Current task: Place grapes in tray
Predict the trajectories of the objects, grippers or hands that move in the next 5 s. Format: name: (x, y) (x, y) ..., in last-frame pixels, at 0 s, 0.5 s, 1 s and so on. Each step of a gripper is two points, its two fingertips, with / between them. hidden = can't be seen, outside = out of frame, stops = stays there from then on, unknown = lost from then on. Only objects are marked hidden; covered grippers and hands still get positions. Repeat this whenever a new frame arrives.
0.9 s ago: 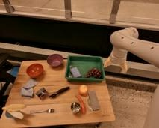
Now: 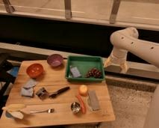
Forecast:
robot's right gripper: (107, 67)/(126, 71) (107, 67)/(126, 71) (107, 67)/(126, 71) (103, 65)/(121, 69) (89, 63)/(106, 65) (86, 62)/(103, 64) (84, 65)/(100, 67) (83, 70)/(97, 73) (82, 68)/(96, 70) (83, 71)/(97, 72) (87, 72)/(95, 72)

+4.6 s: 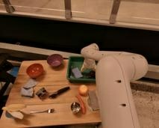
bunch of dark red grapes: (95, 74) (94, 74) (94, 74) (93, 74) (93, 74) (92, 72) (91, 69) (90, 66) (89, 62) (88, 64) (88, 68)
robot's right gripper: (84, 71)/(97, 72) (88, 72)/(95, 72) (91, 71)/(92, 72) (91, 72)/(92, 72) (91, 71)/(92, 72) (91, 69)/(92, 69) (91, 68)/(92, 68) (89, 60)/(90, 61) (88, 57)/(89, 58) (88, 60)/(89, 60) (83, 64)/(92, 66)

